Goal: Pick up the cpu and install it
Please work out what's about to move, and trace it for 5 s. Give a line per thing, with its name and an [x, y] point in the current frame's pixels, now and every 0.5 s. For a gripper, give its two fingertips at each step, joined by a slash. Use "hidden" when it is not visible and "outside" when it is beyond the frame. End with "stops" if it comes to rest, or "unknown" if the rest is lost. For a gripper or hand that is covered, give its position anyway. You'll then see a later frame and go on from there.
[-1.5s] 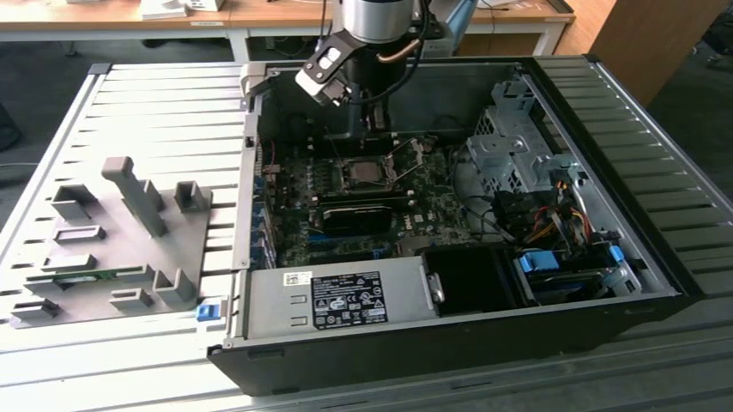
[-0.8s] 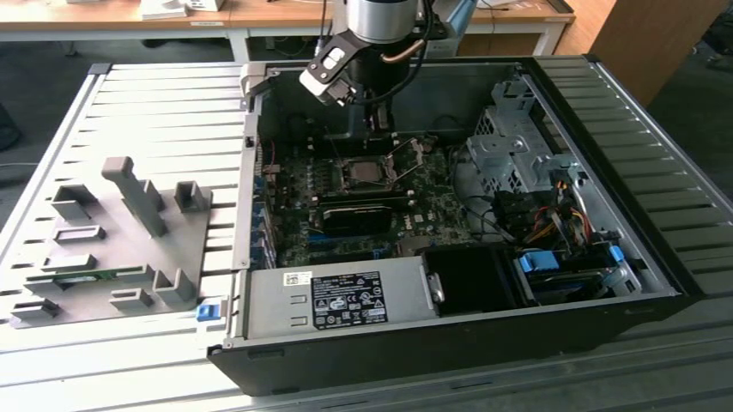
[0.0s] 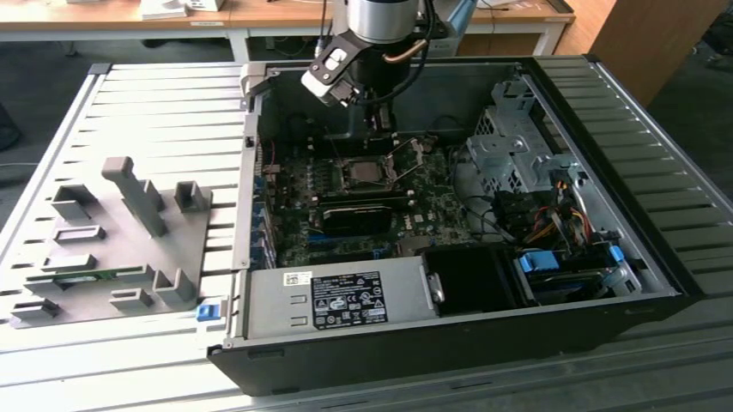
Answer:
gripper: [376, 153]/[376, 153] [376, 153]/[376, 153] [376, 153]/[376, 153] [377, 153]/[377, 153] [379, 153]/[379, 153] [381, 153]/[381, 153] [383, 153]/[383, 152] [387, 152]/[387, 152] [398, 151]/[398, 151] [404, 150]/[403, 150] [408, 150]/[408, 149]

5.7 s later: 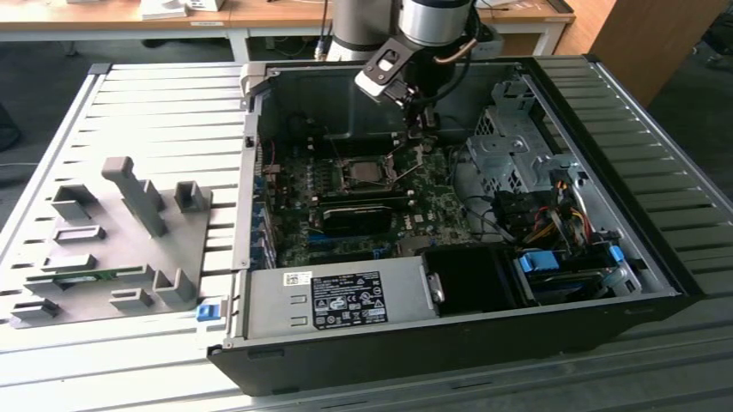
gripper: [412, 150]/[412, 149] [417, 150]/[417, 149] [421, 150]/[421, 150] [425, 150]/[425, 150] [428, 150]/[428, 150] [432, 150]/[431, 150] stops

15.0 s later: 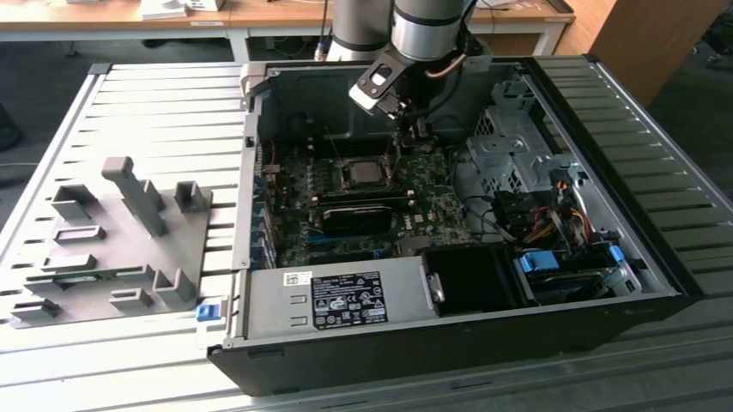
metal CPU socket load plate: [389, 156] [387, 156] [385, 156] [382, 156] [378, 157] [375, 159] [371, 160] [369, 163] [368, 165] stops
gripper: [407, 157]/[407, 157] [403, 158]/[403, 158] [399, 159]/[399, 158] [394, 160]/[393, 160] [387, 162]/[387, 162] [379, 163]/[379, 163] [372, 166]/[372, 166] [367, 168]/[367, 168] [361, 170]/[361, 170] stops

